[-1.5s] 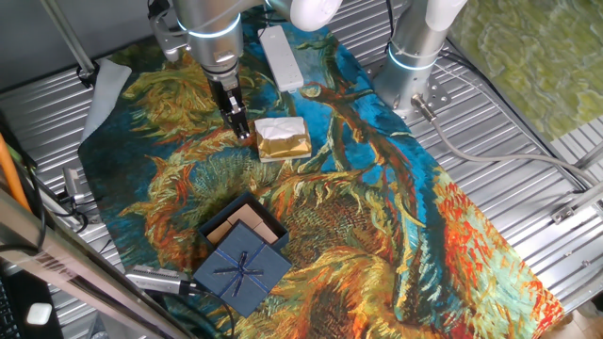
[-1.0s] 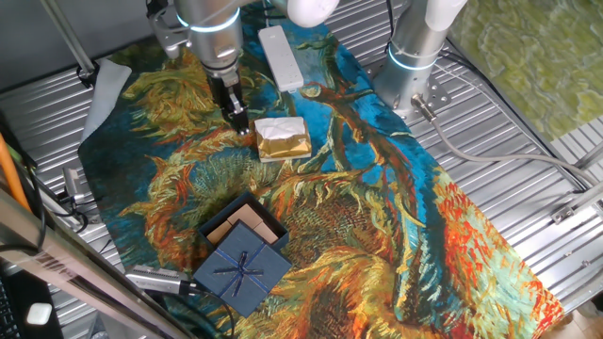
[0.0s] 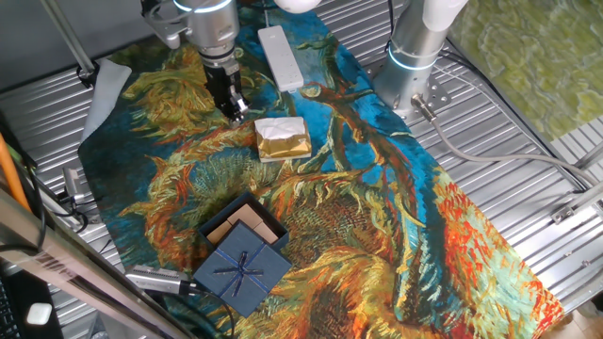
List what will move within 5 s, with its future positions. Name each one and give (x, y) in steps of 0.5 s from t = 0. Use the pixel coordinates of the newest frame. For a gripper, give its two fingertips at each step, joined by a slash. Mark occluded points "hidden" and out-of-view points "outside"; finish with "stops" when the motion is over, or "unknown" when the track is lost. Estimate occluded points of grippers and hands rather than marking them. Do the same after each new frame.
gripper: (235, 126)/(233, 124) (234, 125)/(234, 125) (234, 125)/(234, 125) (234, 126)/(234, 126) (236, 137)/(236, 137) (240, 149)/(240, 149) (243, 160)/(243, 160) stops

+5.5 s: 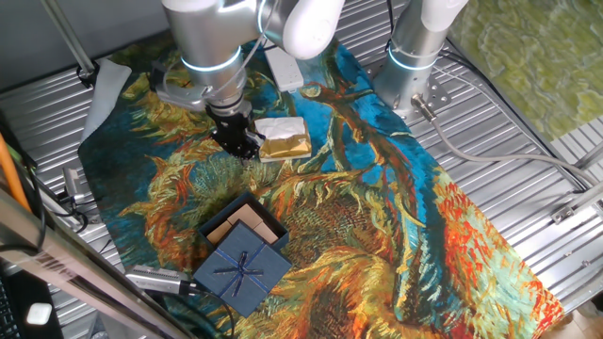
gripper: (245, 163)/(245, 163) (245, 163)/(245, 163) (245, 163)/(245, 163) (245, 163)/(245, 163) (245, 163)/(245, 163) (245, 163)/(245, 163) (245, 163)/(245, 163) (251, 163)/(243, 161) (254, 165)/(241, 164) (257, 180)/(243, 178) (261, 197)/(246, 192)

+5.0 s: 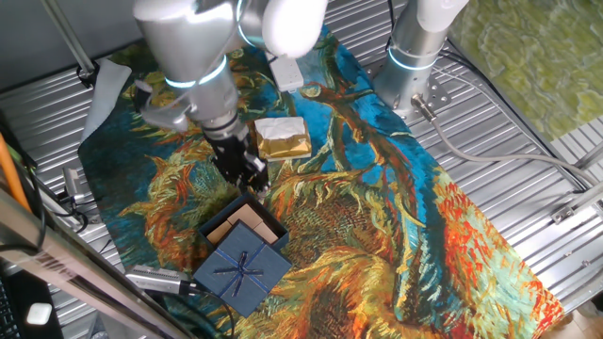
gripper: (261, 197)/(246, 192) (264, 216)/(250, 210) (265, 230)/(251, 223) (265, 234)/(251, 227) (262, 244)/(249, 236) (258, 248)/(244, 240) (257, 248)/(242, 240) (251, 254)/(237, 246) (248, 257)/(234, 249) (247, 259)/(233, 251) (248, 263)/(235, 255)

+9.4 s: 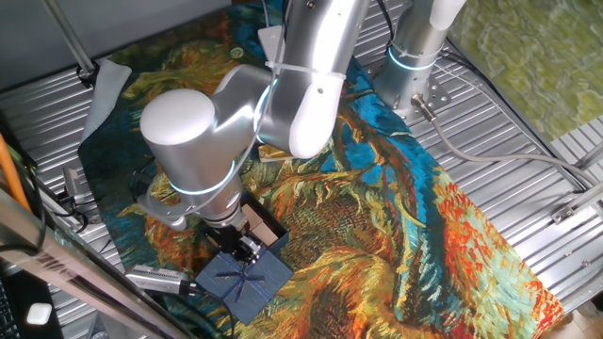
gripper: (247, 263)/(240, 258) (244, 251)/(242, 251) (237, 236)/(237, 236) (234, 226)/(232, 225) (239, 226)/(225, 221) (241, 226)/(227, 220) (246, 227)/(227, 218) (250, 226)/(232, 217) (255, 224)/(238, 215) (259, 225)/(243, 216) (261, 227)/(243, 218)

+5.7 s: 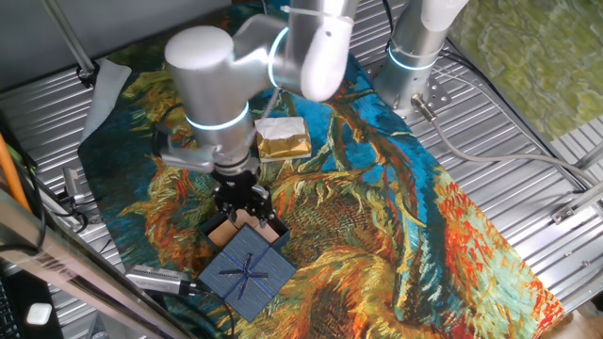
gripper: (262, 224)/(237, 220) (256, 224)/(230, 223) (255, 224)/(228, 225) (256, 226)/(229, 226) (257, 227)/(230, 228) (256, 228)/(230, 229) (257, 229)/(230, 228) (252, 230)/(234, 230) (245, 230)/(241, 230) stops

